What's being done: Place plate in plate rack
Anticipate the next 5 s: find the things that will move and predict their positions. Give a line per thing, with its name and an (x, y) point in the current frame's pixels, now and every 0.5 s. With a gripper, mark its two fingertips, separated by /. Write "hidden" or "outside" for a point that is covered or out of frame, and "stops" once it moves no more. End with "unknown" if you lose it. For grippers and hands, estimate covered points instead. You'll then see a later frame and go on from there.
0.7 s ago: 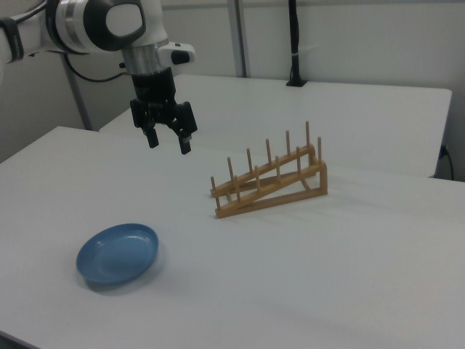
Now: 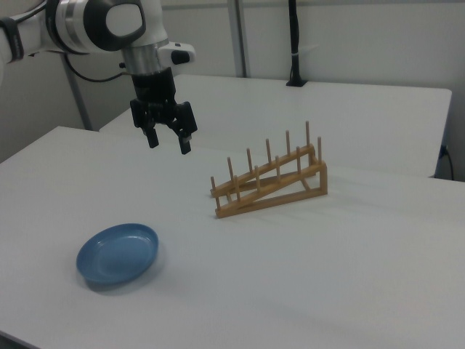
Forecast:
blue plate: (118, 254) (118, 254) (118, 254) (118, 254) (119, 252) (125, 243) (152, 209) (182, 177) (217, 146) (252, 116) (267, 121)
gripper: (186, 153)/(157, 147) (188, 156)/(155, 153) (188, 181)/(154, 180) (175, 221)/(149, 223) (171, 242)/(152, 244) (163, 244)/(159, 245) (185, 208)/(183, 208) (208, 153)/(206, 153) (243, 110)/(242, 111) (266, 106)/(265, 107) (279, 111)/(278, 112)

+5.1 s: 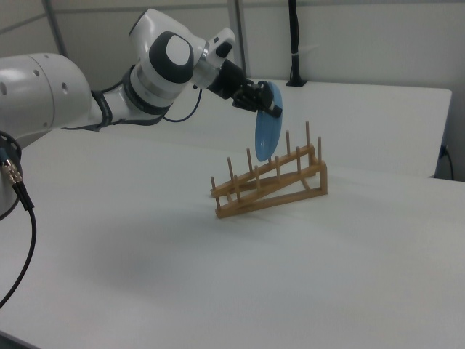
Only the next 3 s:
blue plate: (269, 121) (269, 133) (269, 144) (268, 148) stops
gripper: (280, 113)/(279, 113) (282, 123)/(281, 124) (281, 126)/(277, 127) (278, 121)/(259, 129) (251, 115)/(230, 115) (209, 140)/(185, 134) (186, 152)/(158, 147)

